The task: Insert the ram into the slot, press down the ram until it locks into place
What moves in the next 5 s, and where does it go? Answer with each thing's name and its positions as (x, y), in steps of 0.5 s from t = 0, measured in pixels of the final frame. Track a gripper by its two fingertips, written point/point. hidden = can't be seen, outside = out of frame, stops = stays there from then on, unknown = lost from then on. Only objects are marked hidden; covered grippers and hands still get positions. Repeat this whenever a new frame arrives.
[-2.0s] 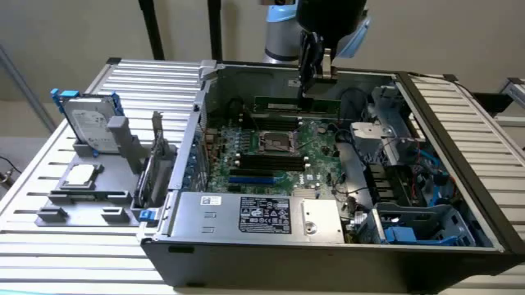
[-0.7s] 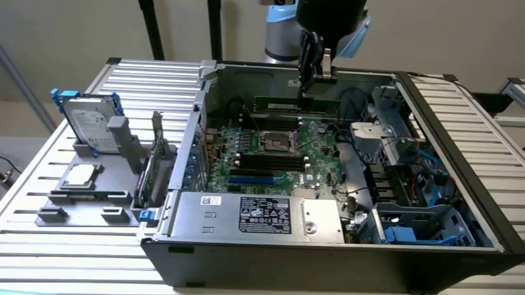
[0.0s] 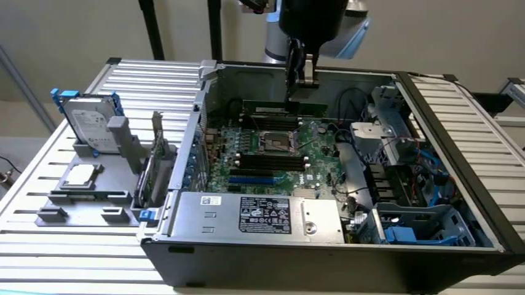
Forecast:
green RAM stick: (285, 109) (280, 110) (276, 112) (276, 115) (275, 118) (275, 121) (275, 125) (275, 128) (276, 132) (276, 136) (276, 139)
gripper: (297, 98)/(297, 99) (287, 99)/(288, 100) (285, 100)/(286, 101) (284, 103)/(284, 104) (283, 106)/(284, 107) (283, 110)/(283, 111) (283, 113)/(283, 115) (283, 117)/(283, 118) (283, 121)/(283, 122) (283, 124)/(283, 126) (283, 128)/(283, 129)

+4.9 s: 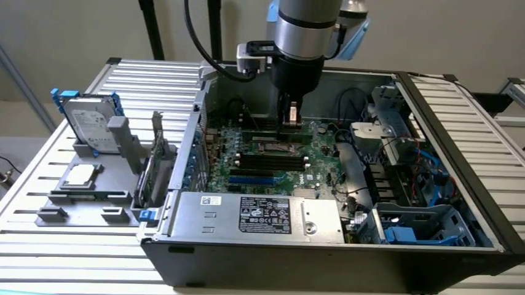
green RAM stick: (276, 138) (276, 142) (276, 145) (276, 148) (276, 149) (276, 149) (275, 151) (274, 153) stops
gripper: (283, 127)/(283, 128) (283, 131)/(283, 132) (282, 134)/(282, 135) (282, 137)/(282, 138) (281, 139)/(281, 140) (281, 139)/(281, 140) (281, 139)/(281, 140) (280, 141)/(281, 142) (279, 143)/(279, 144) stops

